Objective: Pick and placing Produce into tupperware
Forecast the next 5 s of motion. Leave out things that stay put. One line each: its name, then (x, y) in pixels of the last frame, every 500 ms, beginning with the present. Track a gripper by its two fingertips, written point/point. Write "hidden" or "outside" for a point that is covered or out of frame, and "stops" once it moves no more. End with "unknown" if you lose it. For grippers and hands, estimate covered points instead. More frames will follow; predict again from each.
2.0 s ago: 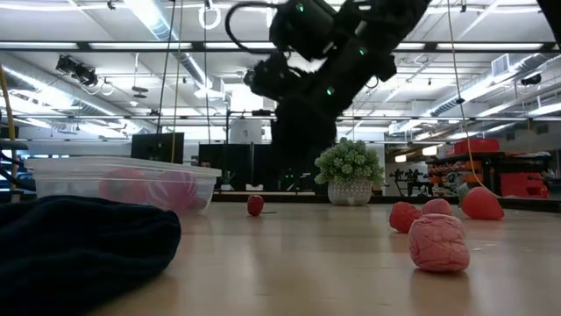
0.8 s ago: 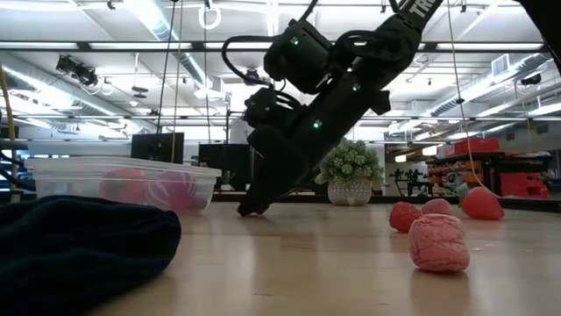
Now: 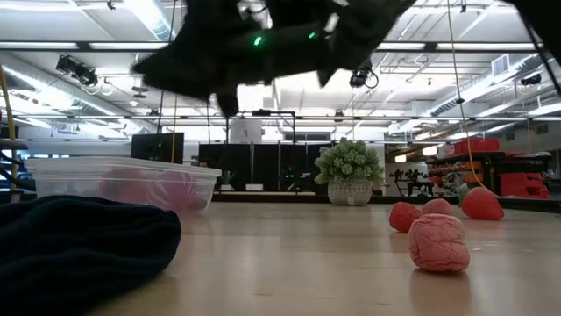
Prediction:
red raspberry: (406, 217) (406, 217) (404, 217) (394, 215) (401, 215) (388, 198) (370, 176) hidden hidden hidden (151, 195)
robot's left gripper: outside outside (180, 1)/outside (187, 17)/(190, 7) (187, 18)/(191, 8) (188, 18)/(191, 8) (188, 18)/(191, 8) (190, 15)/(194, 5) (190, 18)/(194, 9) (189, 20)/(193, 11) (241, 49)/(248, 38)
robot's right gripper: (135, 69)/(144, 83) (193, 97)/(200, 111) (396, 159)/(389, 159) (405, 229)/(405, 229) (381, 226)/(381, 223) (394, 236)/(395, 235) (355, 183)/(358, 185) (229, 33)/(234, 45) (152, 149)/(162, 153) (186, 123)/(197, 129) (400, 43)/(397, 52)

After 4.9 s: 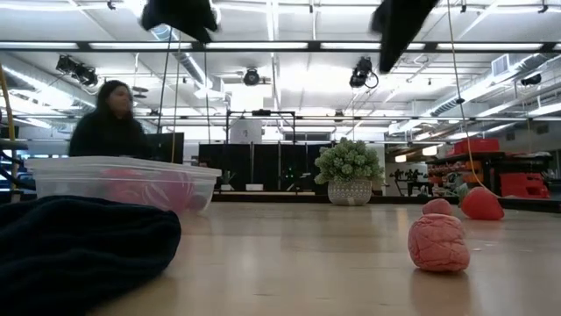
wrinkled pink fruit: (438, 243) (438, 243) (438, 243) (438, 243) (438, 243) (420, 217) (342, 102) (115, 109) (128, 204) stops
robot's left gripper: (212, 41)/(219, 30) (293, 96)/(297, 68) (364, 215)/(355, 212) (402, 204)/(409, 201) (441, 241)/(476, 247) (441, 245)/(461, 249) (357, 111)/(358, 97) (118, 121)/(113, 119) (108, 178)/(97, 181) (201, 100)/(197, 87) (213, 100)/(210, 89)
robot's right gripper: (387, 66)/(382, 76) (448, 9)/(449, 18) (479, 94)/(482, 95) (476, 89)/(479, 92) (476, 89)/(478, 91) (476, 89)/(478, 91) (476, 89)/(478, 91) (476, 89)/(478, 91) (475, 88)/(477, 91) (443, 134)/(447, 136) (437, 186)/(432, 184)

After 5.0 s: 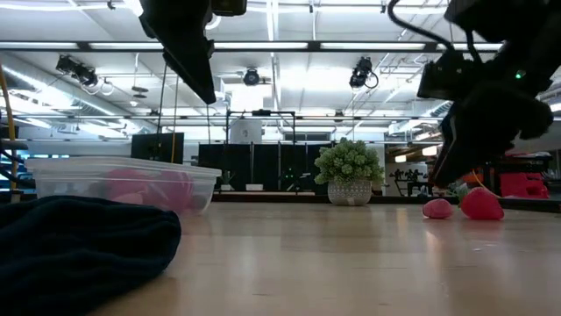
small pink fruit: (437, 209) (437, 209) (436, 209) (347, 132) (235, 84) hidden hidden hidden hidden hidden hidden
red strawberry: (481, 204) (506, 204) (511, 205) (511, 205) (511, 205) (511, 205) (511, 205) (511, 205) (511, 205) (506, 205) (512, 205)
robot's left gripper: (213, 100)/(210, 89) (214, 100)/(211, 88) (213, 99)/(211, 89) (215, 88)/(215, 75) outside outside outside outside outside stops
robot's right gripper: (437, 186)/(432, 184) (440, 226)/(436, 217) (436, 221)/(436, 219) (340, 135)/(342, 141) (230, 43)/(233, 56) (158, 162)/(171, 164) (239, 107)/(245, 113) (400, 133)/(403, 133) (481, 168)/(493, 168) (493, 189)/(507, 188) (485, 188)/(495, 187)

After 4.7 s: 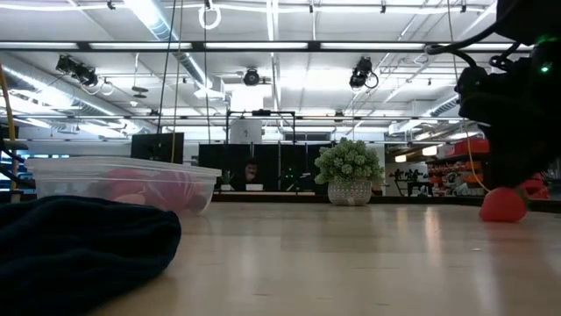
red strawberry: (503, 205) (517, 205) (529, 206) (529, 206) (537, 206) (498, 176) (327, 67) (201, 98) (165, 174) (163, 186) (163, 189)
robot's right gripper: (491, 189)/(506, 188) (488, 191)/(493, 189) (492, 192)/(496, 190) (486, 194)/(491, 193) (492, 208)/(495, 206) (468, 196)/(468, 196) (321, 18)/(321, 18) (171, 64)/(171, 64) (151, 148)/(155, 148) (258, 106)/(261, 112) (450, 114)/(452, 114)

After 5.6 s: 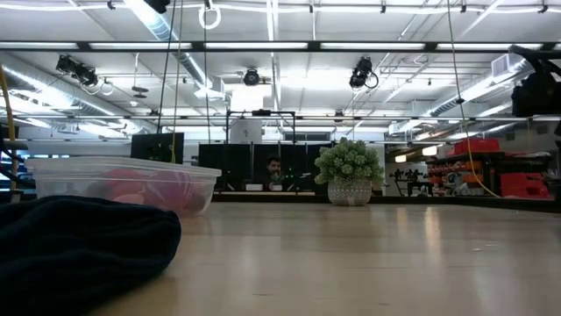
robot's left gripper: (163, 12)/(166, 4) (165, 14)/(169, 7) (165, 14)/(169, 7) (165, 13)/(169, 6) (165, 13)/(169, 6) (166, 13)/(170, 6) (163, 19)/(167, 13) (157, 39)/(161, 36) (157, 39)/(161, 36) (157, 39)/(161, 35) outside
robot's right gripper: (559, 209)/outside outside outside outside/(557, 209) outside/(558, 210) outside (555, 224)/(559, 221) outside (558, 226)/(558, 226) (377, 160)/(377, 160) (288, 26)/(288, 26)

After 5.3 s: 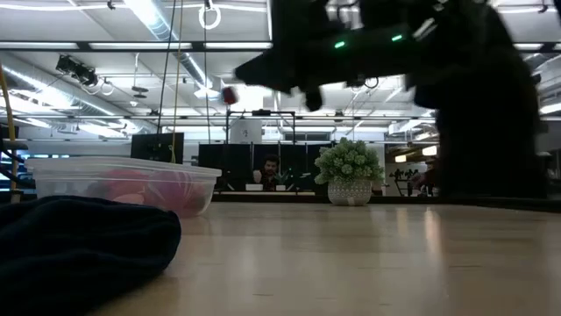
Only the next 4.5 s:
robot's left gripper: outside outside outside outside outside outside outside outside outside (111, 5)/outside
robot's right gripper: (239, 69)/(239, 69) (121, 124)/(122, 124) (161, 65)/(167, 70) outside (460, 84)/(461, 88) (440, 34)/(436, 40) (444, 46)/(439, 52) (443, 54)/(440, 60) (449, 53)/(446, 58) (452, 56)/(448, 61)

